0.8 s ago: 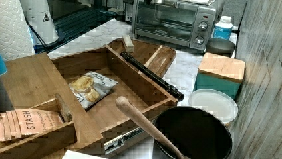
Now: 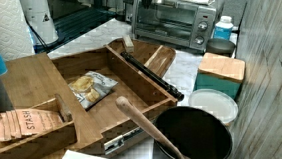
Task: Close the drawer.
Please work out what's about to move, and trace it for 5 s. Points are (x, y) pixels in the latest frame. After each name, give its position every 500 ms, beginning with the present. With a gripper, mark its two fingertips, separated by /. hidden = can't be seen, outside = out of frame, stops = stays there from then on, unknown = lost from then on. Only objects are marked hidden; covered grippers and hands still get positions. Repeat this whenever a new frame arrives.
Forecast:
wooden drawer with black handle: (114, 91) (114, 91) (114, 91) (114, 91) (114, 91) (106, 94) (98, 97) (87, 101) (63, 109) (54, 113) (53, 113)
bag of potato chips: (91, 89) (91, 89) (91, 89) (91, 89) (91, 89) (83, 92) (74, 94) (68, 97) hidden hidden hidden
black robot gripper: (146, 8)/(148, 9) (156, 28)/(158, 29) (162, 46)/(164, 48) (160, 63)/(162, 64) (157, 79)/(159, 80) (148, 81)/(151, 83) (139, 83)/(142, 85) (127, 87)/(129, 89) (102, 98)/(105, 101) (93, 103)/(95, 105) (93, 103)/(95, 105)

